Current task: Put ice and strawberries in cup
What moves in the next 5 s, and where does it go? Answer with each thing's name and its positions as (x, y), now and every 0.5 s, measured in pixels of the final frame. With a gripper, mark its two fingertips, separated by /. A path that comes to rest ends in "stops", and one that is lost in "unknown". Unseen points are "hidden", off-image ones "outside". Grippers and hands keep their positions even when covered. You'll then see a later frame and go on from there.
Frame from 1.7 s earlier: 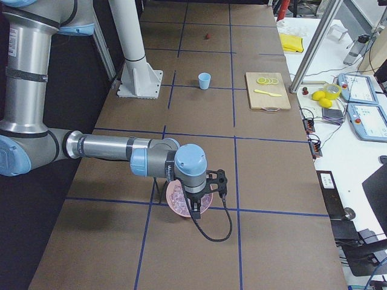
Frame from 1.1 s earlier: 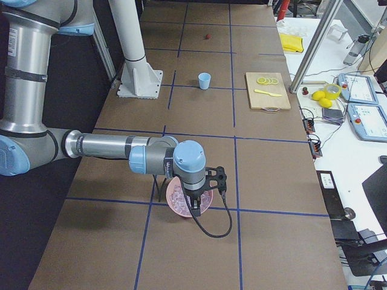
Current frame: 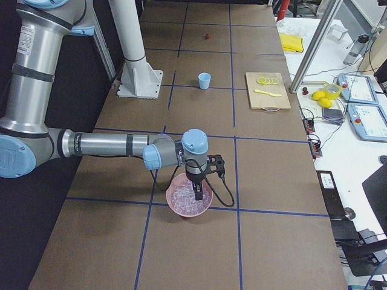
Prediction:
clear ice cube: hidden hidden hidden (198, 198) (198, 198) (198, 198) (199, 192) (207, 162) (216, 132) (216, 109) (210, 91)
robot's right gripper: (195, 179)/(198, 198) (195, 184)/(198, 201) (195, 185)/(198, 200) (196, 187)/(199, 200) (196, 189)/(198, 201) (194, 192)/(196, 198) (196, 188)/(197, 193) (207, 163)/(208, 168) (217, 130)/(218, 134) (217, 103)/(217, 106) (207, 81)/(207, 84)

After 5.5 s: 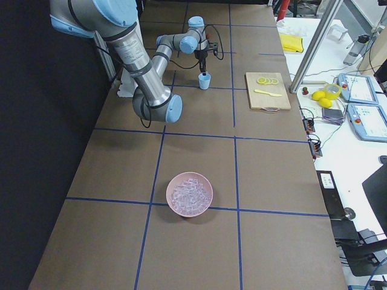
robot's right gripper: (205, 73)/(204, 76) (203, 73)/(203, 75) (204, 70)/(204, 77) (212, 71)/(211, 81) (214, 89)/(218, 100) (214, 118)/(223, 130) (200, 147)/(213, 160) (187, 173)/(200, 186) (184, 185)/(197, 198) (181, 186)/(194, 196) (180, 187)/(192, 196)

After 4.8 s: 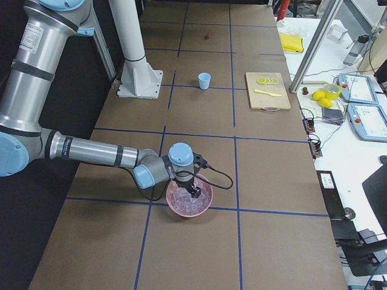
clear ice cube: (193, 196) (193, 196) (193, 194) (196, 189) (203, 172) (209, 146) (213, 111) hidden hidden hidden hidden
robot's right gripper: (180, 186)/(193, 196) (181, 189)/(190, 196) (182, 191)/(188, 196) (184, 188)/(189, 191) (194, 170)/(198, 175) (209, 140)/(211, 146) (214, 107)/(214, 112) (206, 77)/(206, 80) (202, 70)/(201, 74) (202, 68)/(201, 75) (207, 68)/(206, 77)

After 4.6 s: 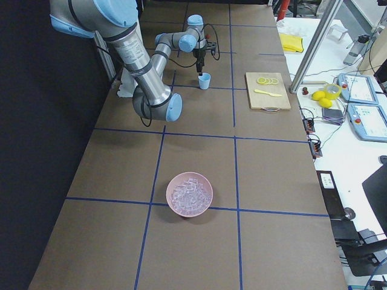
clear ice cube: (189, 205) (189, 205) (189, 205) (189, 205) (189, 205) (189, 205) (189, 205) (189, 205) (189, 205) (191, 200) (198, 185)
robot's right gripper: (203, 67)/(201, 75) (209, 70)/(209, 80) (212, 90)/(216, 102) (210, 125)/(216, 139) (194, 159)/(202, 176) (190, 181)/(195, 199) (188, 189)/(191, 206) (186, 192)/(188, 207) (185, 194)/(187, 206) (187, 197)/(188, 202) (193, 186)/(194, 190)

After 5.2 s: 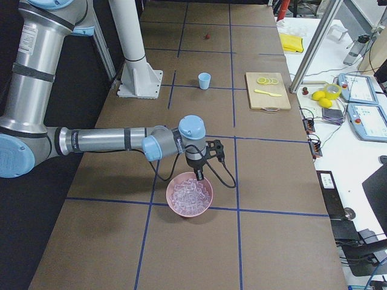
clear ice cube: (200, 179) (210, 140) (214, 109) (210, 95) (206, 81) hidden hidden hidden hidden hidden hidden
robot's left gripper: outside outside outside outside outside outside outside outside outside outside outside/(218, 2)
robot's right gripper: (198, 174)/(199, 179) (212, 137)/(213, 141) (212, 100)/(213, 103) (207, 75)/(207, 78) (204, 71)/(204, 73) (203, 72)/(203, 75) (204, 67)/(204, 76) (217, 71)/(216, 81) (231, 90)/(234, 102) (238, 125)/(245, 140) (214, 176)/(222, 197)

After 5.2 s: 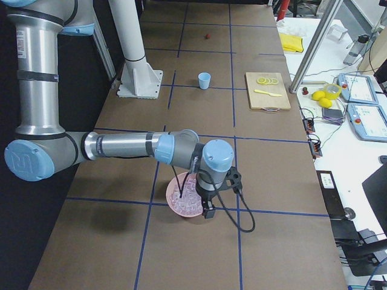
red strawberry: (207, 36) (207, 36) (207, 36) (207, 36) (207, 36) (207, 36) (208, 36) (209, 35) (211, 31) (208, 44) (205, 56)
robot's left gripper: outside/(218, 3) (219, 9)/(216, 14) (215, 23)/(213, 29) (212, 31)/(210, 37) (210, 33)/(208, 39) (209, 35)/(207, 40) (208, 37)/(208, 39) (210, 35)/(209, 37) (211, 32)/(211, 34) (208, 43)/(208, 45) (203, 60)/(203, 62)
robot's right gripper: (200, 190)/(205, 212) (188, 203)/(190, 226) stops

